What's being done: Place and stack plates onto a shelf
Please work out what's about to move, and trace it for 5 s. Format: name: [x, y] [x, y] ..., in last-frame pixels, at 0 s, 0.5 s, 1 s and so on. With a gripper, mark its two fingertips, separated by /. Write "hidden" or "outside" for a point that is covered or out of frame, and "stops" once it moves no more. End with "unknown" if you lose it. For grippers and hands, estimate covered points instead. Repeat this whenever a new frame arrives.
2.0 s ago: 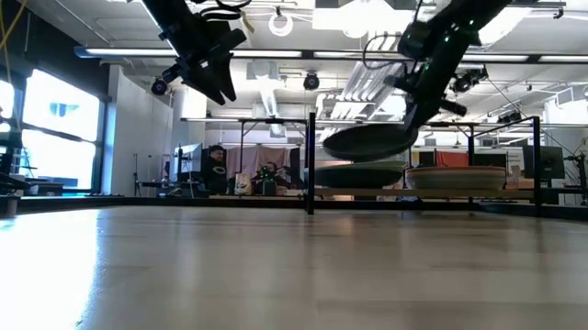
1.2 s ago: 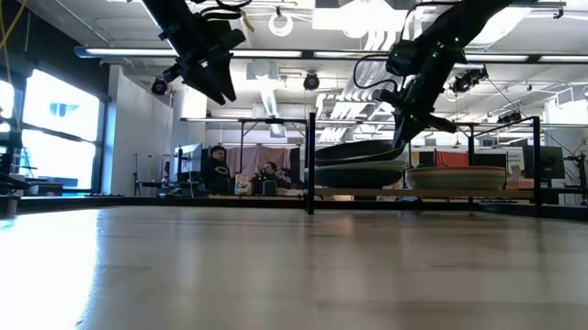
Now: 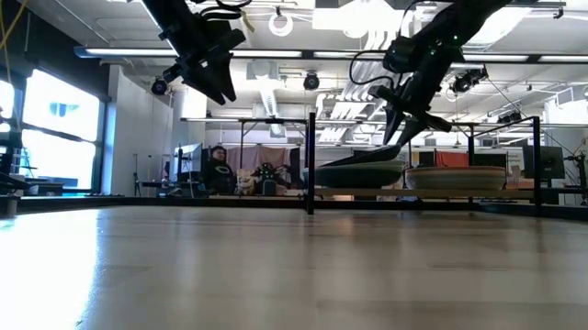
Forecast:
robot's left gripper: [225, 103]/[234, 101] [225, 103]/[234, 101] [225, 103]/[234, 101] [225, 103]/[234, 101] [225, 103]/[234, 101] [225, 103]/[234, 101] [221, 94]/[229, 91] [186, 64]/[193, 59] [166, 63]/[167, 54] [163, 103]/[162, 96] [164, 121]/[162, 117]
robot's right gripper: [385, 145]/[393, 149] [388, 133]/[396, 138] [398, 148]/[406, 152] [400, 150]/[408, 154] [391, 148]/[399, 152] [389, 150]/[397, 154] [368, 111]/[374, 117] [365, 66]/[369, 74] [371, 42]/[372, 53] [377, 48]/[376, 60] [384, 50]/[381, 62]

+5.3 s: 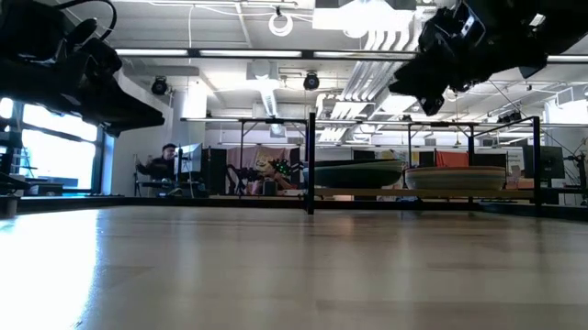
robot's left gripper: [164, 121]/[162, 117] [164, 122]/[162, 117] [164, 122]/[162, 117] [164, 121]/[162, 117] [164, 105]/[162, 100] [161, 90]/[159, 85] stops
robot's right gripper: [394, 75]/[390, 85] [431, 114]/[426, 123] [442, 150]/[438, 155] [449, 167]/[447, 172] [450, 163]/[449, 170] [461, 86]/[454, 96] [473, 66]/[464, 78] stops

